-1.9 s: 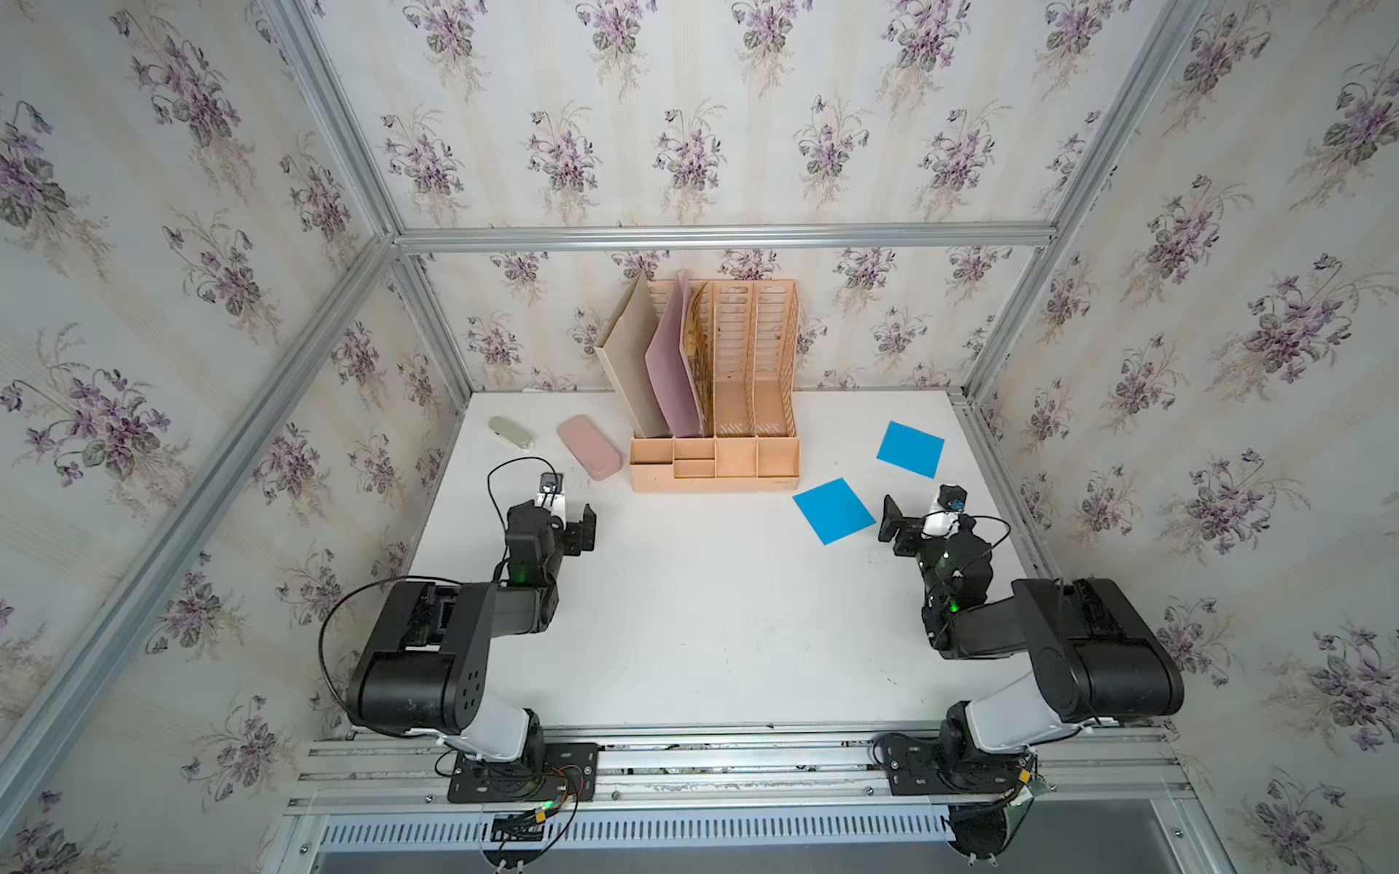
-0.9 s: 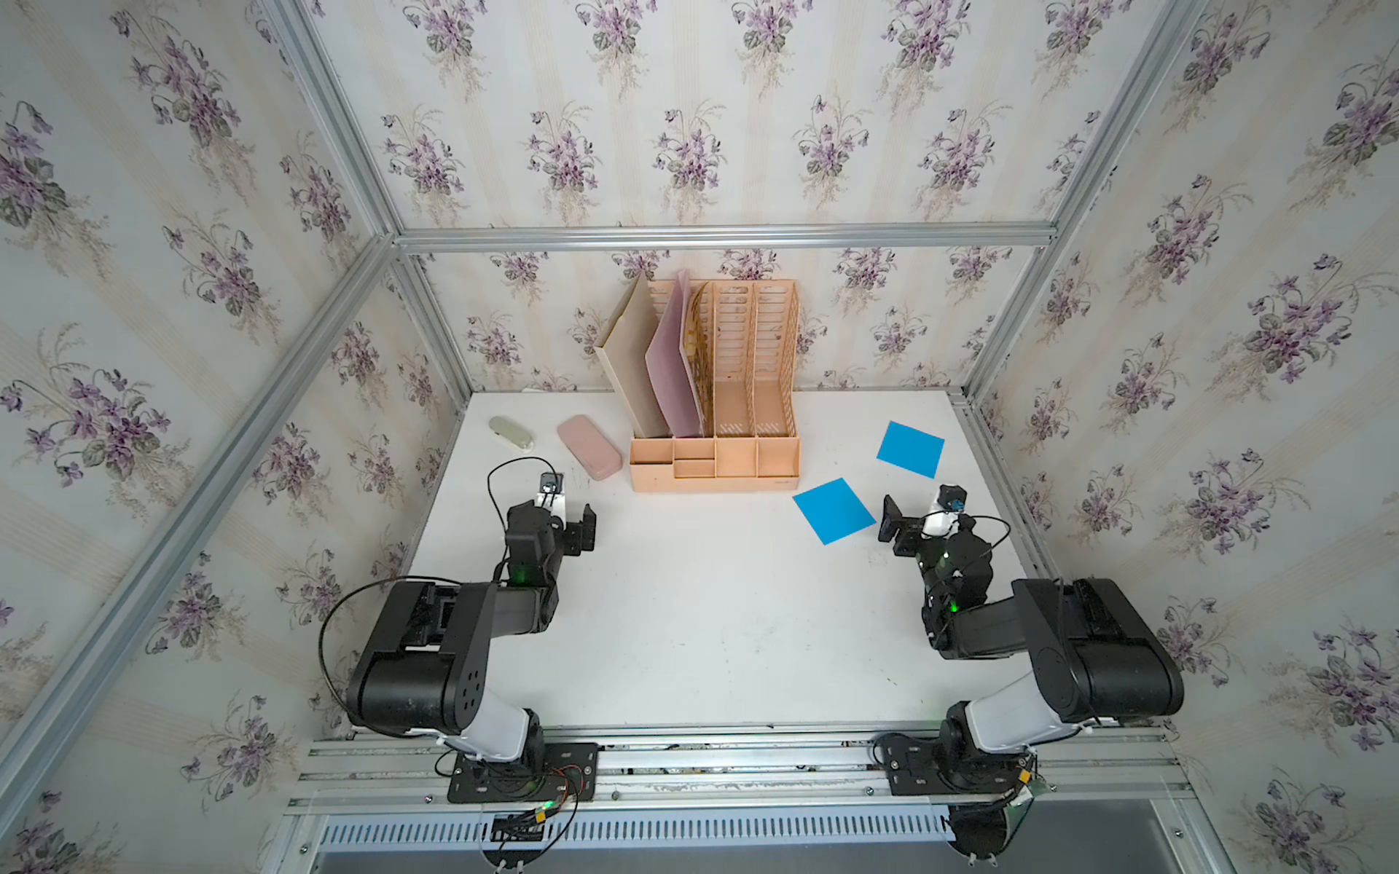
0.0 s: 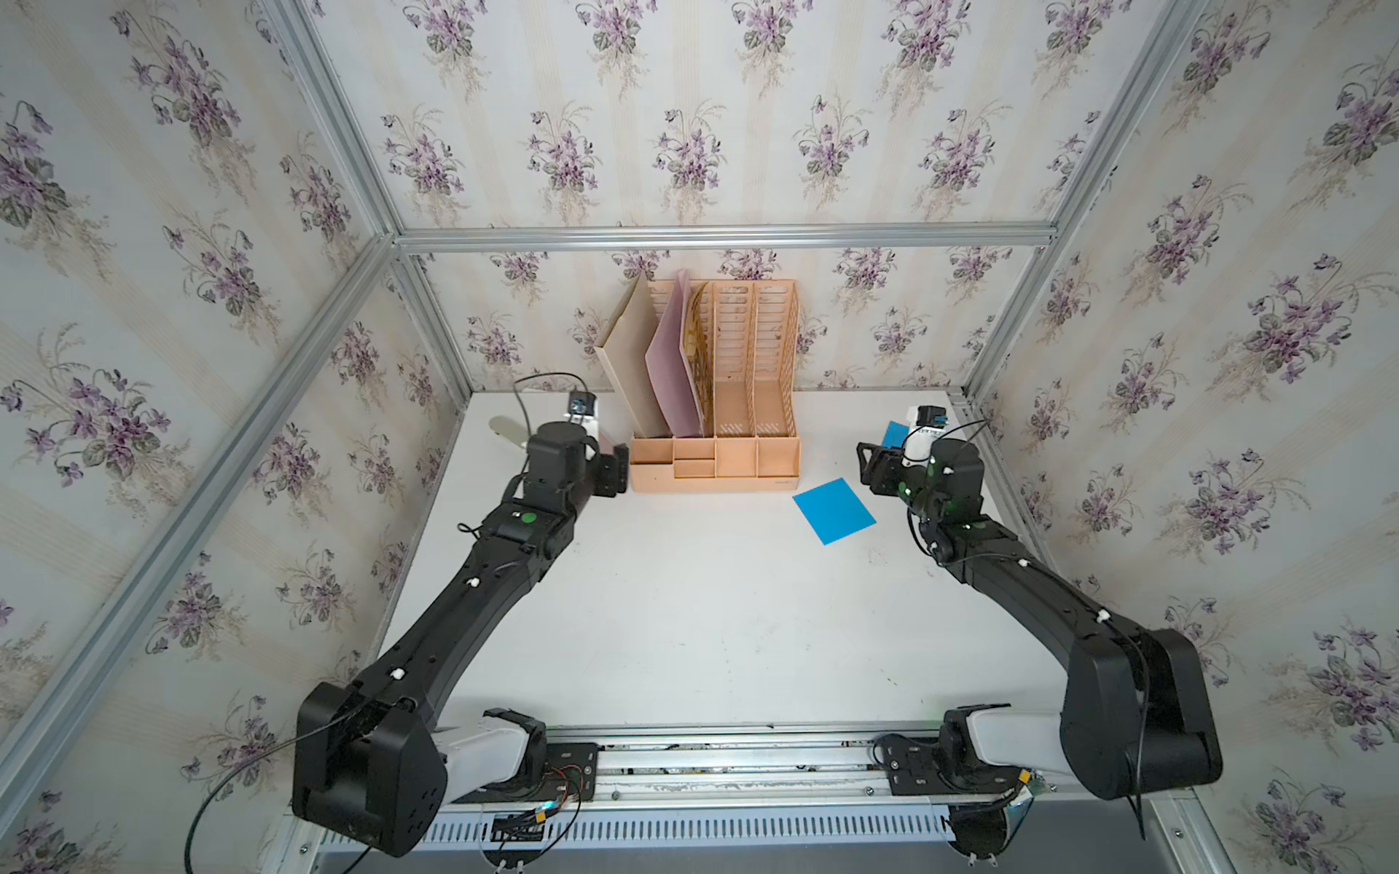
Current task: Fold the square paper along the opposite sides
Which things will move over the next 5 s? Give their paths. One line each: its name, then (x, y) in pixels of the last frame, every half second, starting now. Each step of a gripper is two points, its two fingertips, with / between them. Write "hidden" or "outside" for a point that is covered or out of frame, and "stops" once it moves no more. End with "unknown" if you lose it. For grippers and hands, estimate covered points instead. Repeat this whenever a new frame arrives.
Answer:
blue square paper: (833, 511) (833, 511) (793, 542) (753, 573) (720, 584) (710, 585) (710, 586) (712, 584) (714, 582) (720, 576) (711, 583)
robot's left gripper: (578, 444)/(624, 450) (722, 524)/(724, 525) (741, 531)/(743, 531) (705, 543)/(707, 544) (676, 576)/(678, 576) (668, 583)/(670, 582) (683, 595)/(685, 594) (683, 599)/(684, 598) (681, 600)/(683, 599) (691, 592)/(693, 591) (681, 597)/(683, 596)
robot's right gripper: (862, 446)/(892, 451) (848, 491)/(850, 492) (837, 512)/(838, 512) (765, 576)/(766, 576) (721, 583)/(722, 583) (707, 572)/(717, 575) (722, 554)/(751, 550) (719, 570)/(744, 560) (718, 577)/(744, 567) (715, 576)/(740, 567) (728, 559)/(754, 552)

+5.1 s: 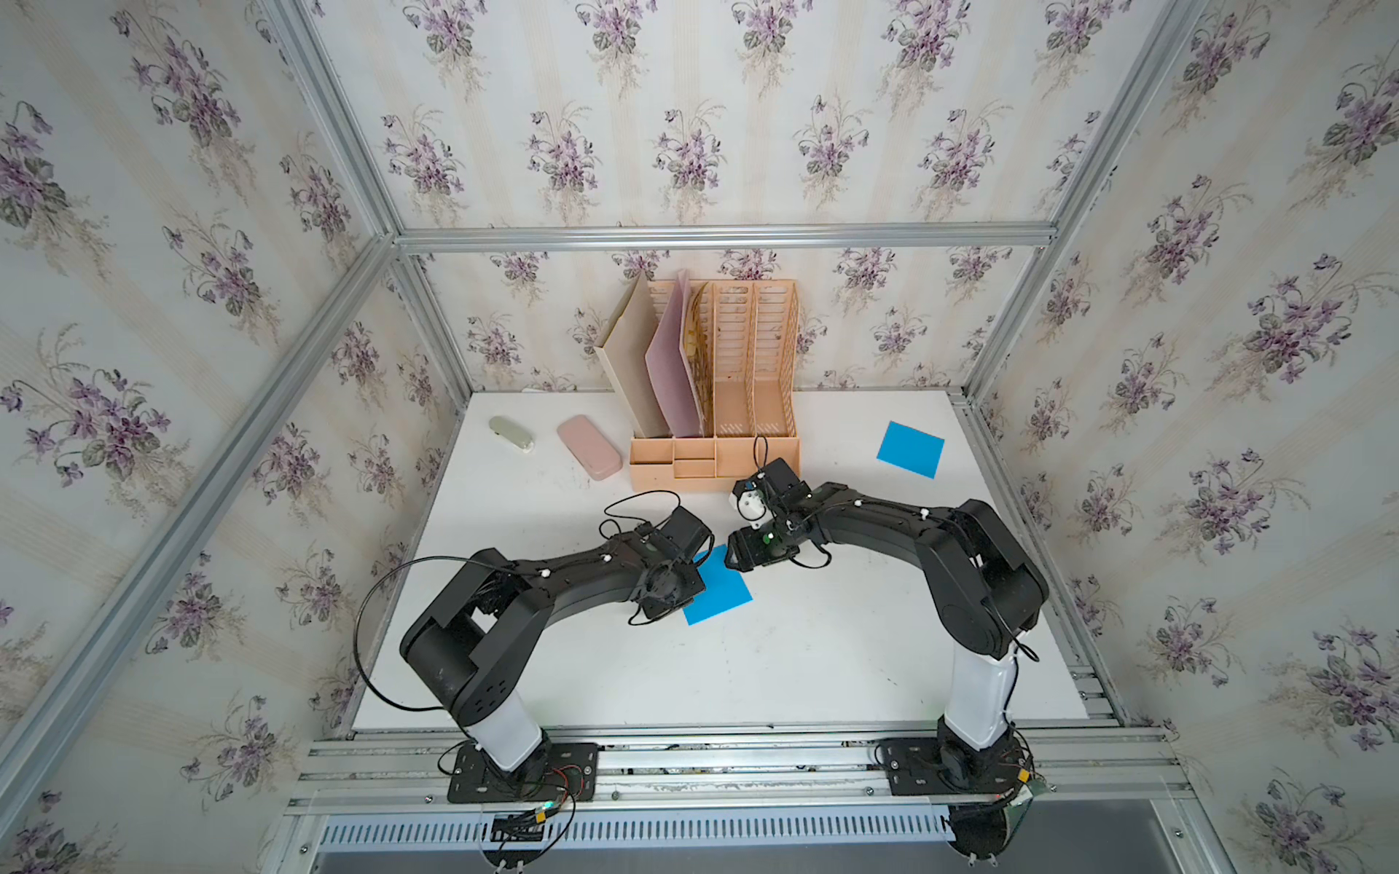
blue square paper: (708, 586) (713, 581) (713, 579) (715, 576) (715, 575) (715, 576) (714, 578) (709, 555) (712, 513) (721, 496) (725, 492)
robot's left gripper: (680, 598)/(682, 597) (684, 594)/(685, 593) (685, 593)/(687, 593) (690, 588)/(691, 587) (691, 586)/(693, 585) (691, 585)/(693, 585) (692, 566)/(708, 560) (640, 503)/(688, 498) (644, 492)/(696, 530) (681, 478)/(717, 543) (689, 455)/(723, 511)
robot's right gripper: (727, 563)/(753, 556) (713, 569)/(739, 562) (712, 571)/(737, 564) (709, 573)/(733, 566) (708, 575)/(728, 570) (712, 573)/(726, 570) (713, 573)/(726, 570) (710, 554)/(721, 552) (718, 512)/(725, 505) (739, 496)/(739, 482) (743, 496)/(741, 479)

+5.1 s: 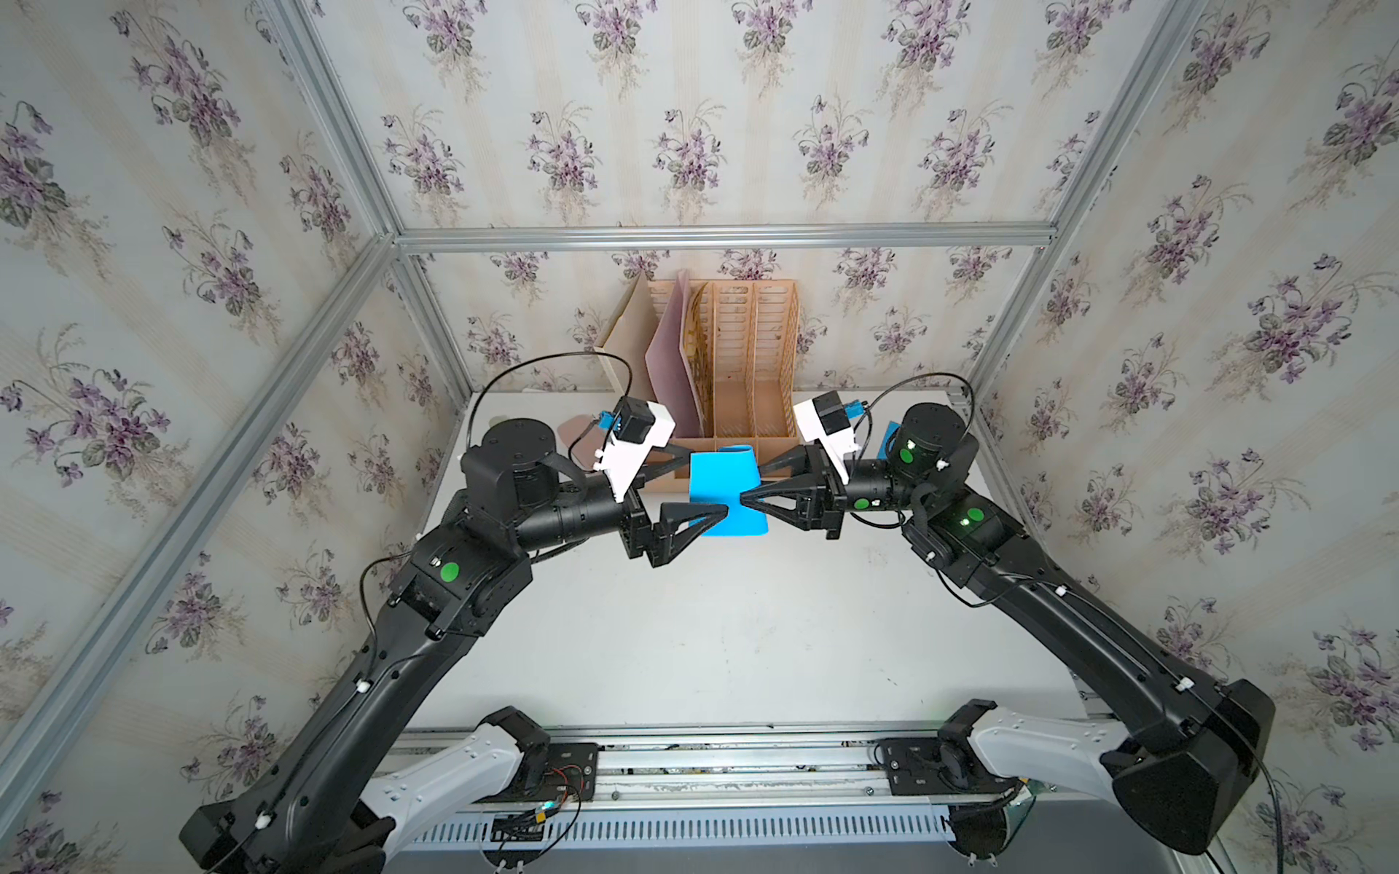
robot's left gripper: (694, 455)/(725, 508) (708, 469)/(725, 504) (704, 470)/(715, 490) (707, 472)/(712, 481) (714, 478)/(715, 480) (710, 487)/(711, 489) (710, 475)/(711, 477) (712, 466)/(713, 468) stops
robot's right gripper: (742, 496)/(740, 480) (739, 490)/(736, 474) (739, 491)/(737, 475) (739, 493)/(737, 476) (741, 496)/(739, 460) (774, 444)/(784, 422) (787, 487)/(778, 456) (781, 500)/(768, 467) (765, 503)/(752, 469) (751, 516)/(737, 481) (738, 507)/(725, 473)

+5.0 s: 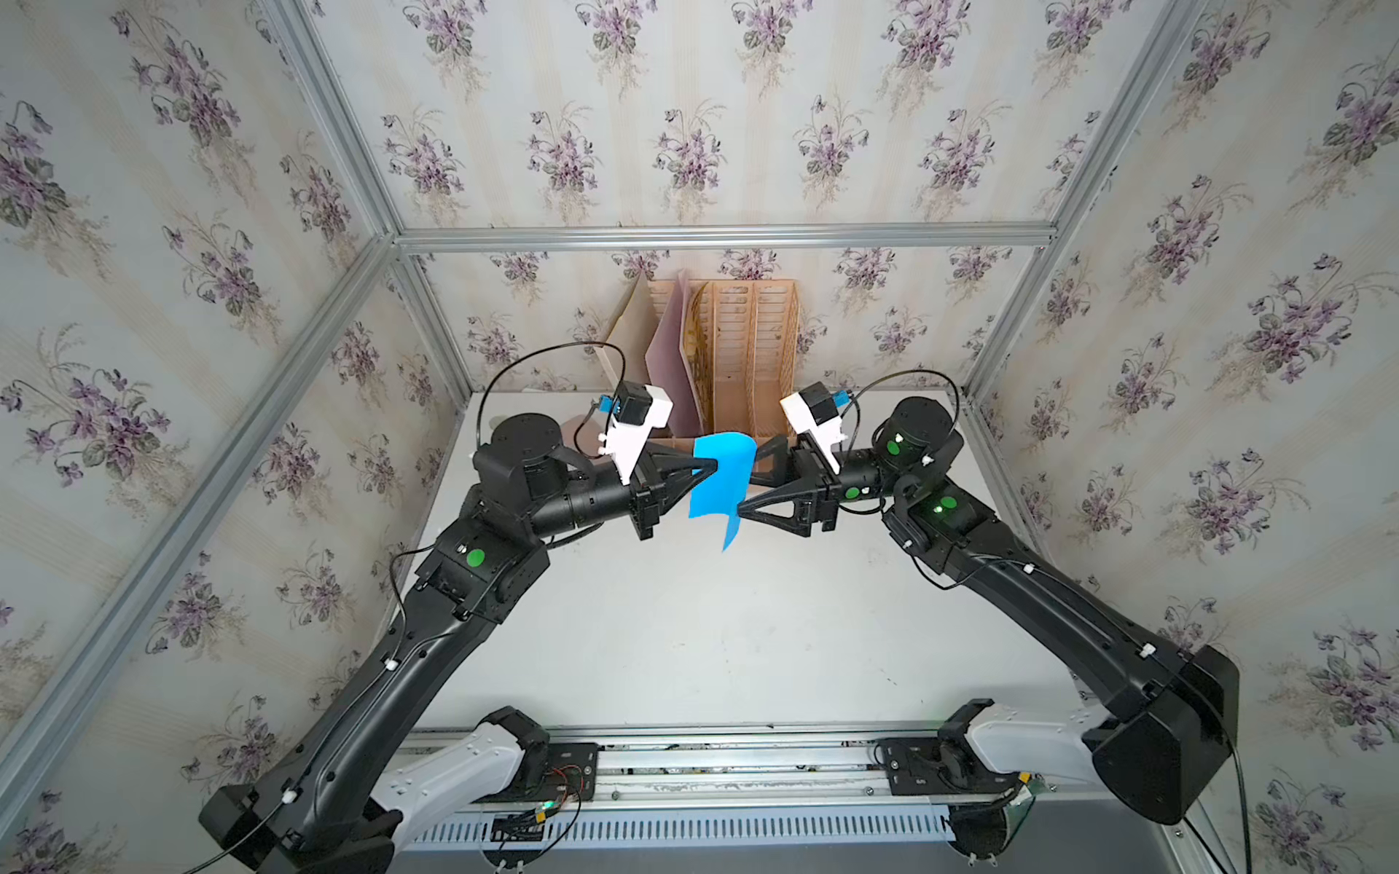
robot's right gripper: (739, 508)/(727, 473) (724, 502)/(715, 477) (716, 503)/(711, 486) (716, 502)/(710, 486) (713, 502)/(709, 488) stops

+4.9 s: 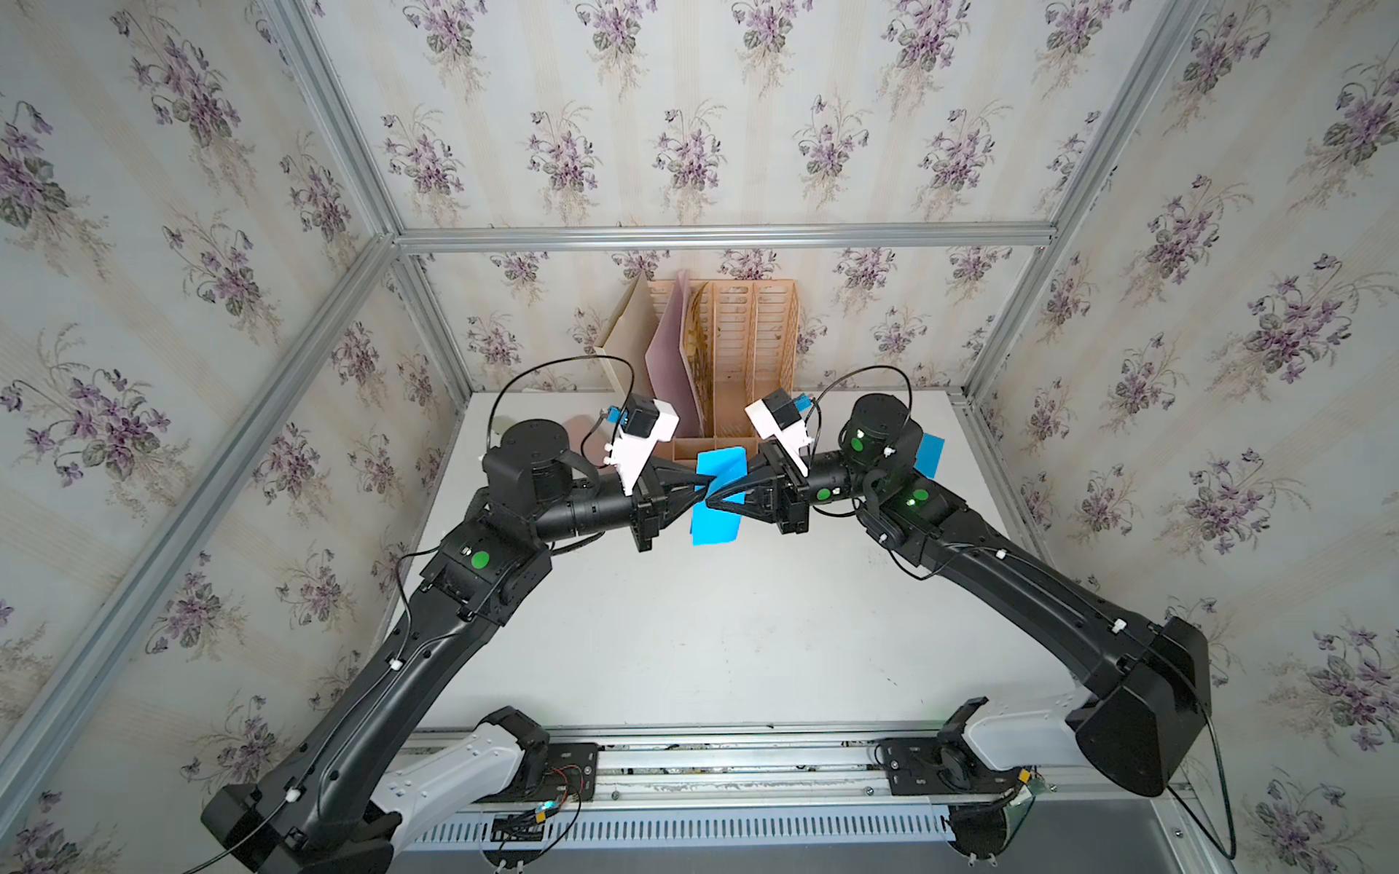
blue square paper: (719, 496) (716, 497) (712, 500) (704, 508) (702, 510) (702, 511) (702, 511) (701, 514) (697, 527) stops
robot's left gripper: (717, 480)/(718, 482) (658, 418)/(698, 450) (652, 476)/(694, 524) (664, 463)/(699, 502) (687, 463)/(704, 485) (688, 466)/(699, 481) (691, 473)/(694, 477) (692, 478)/(693, 480) (691, 491)/(692, 493) stops

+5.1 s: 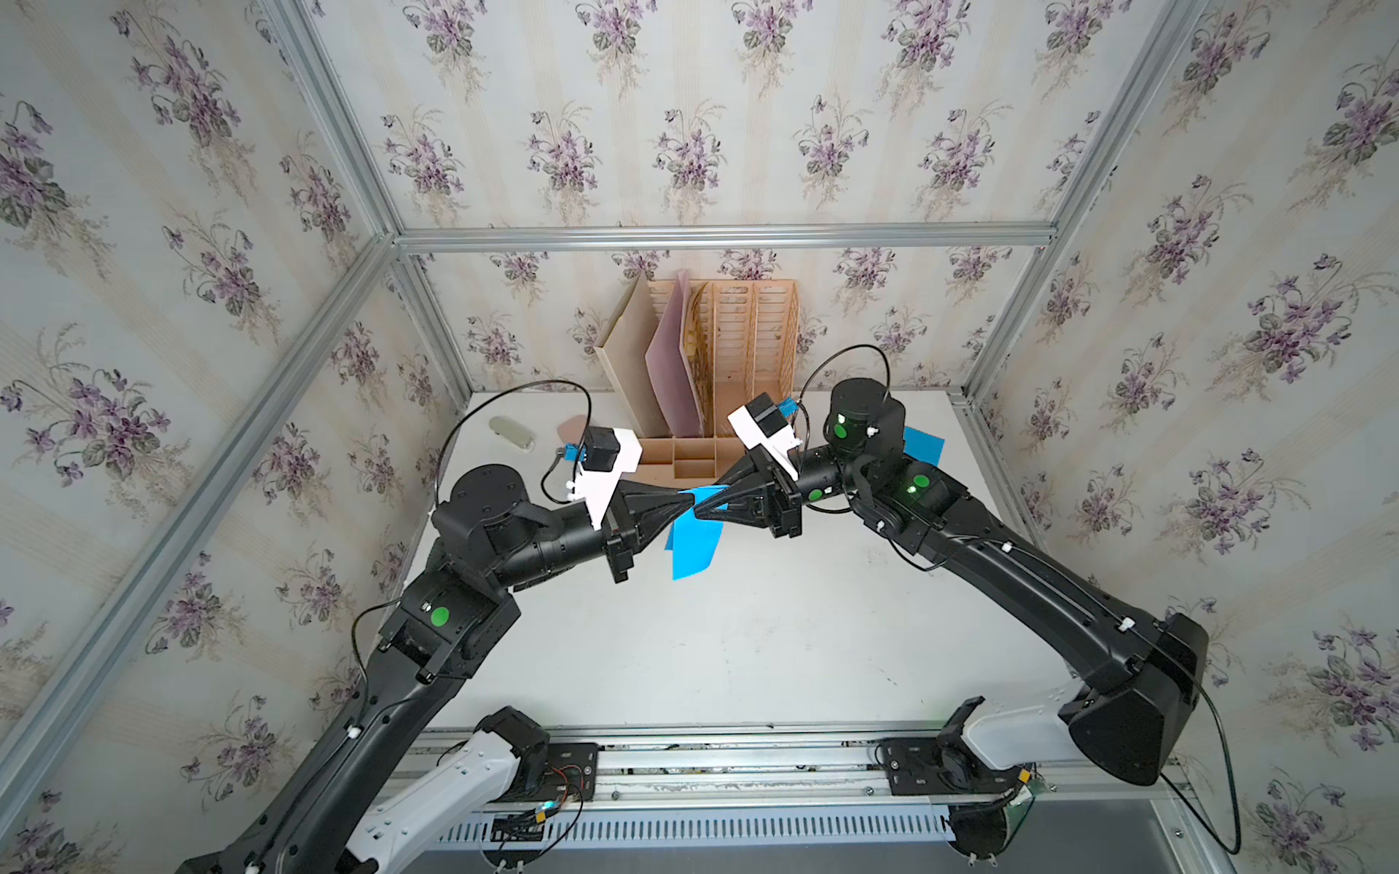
robot's right gripper: (696, 512)/(694, 507) (700, 518)/(699, 516) (703, 523)/(701, 520) (698, 527)/(697, 525) (702, 534)/(698, 525) (701, 537)/(700, 535) (701, 545)/(699, 542) (702, 550)/(700, 545) (706, 550)/(705, 548) (694, 525)/(693, 523) (700, 532)/(691, 509)

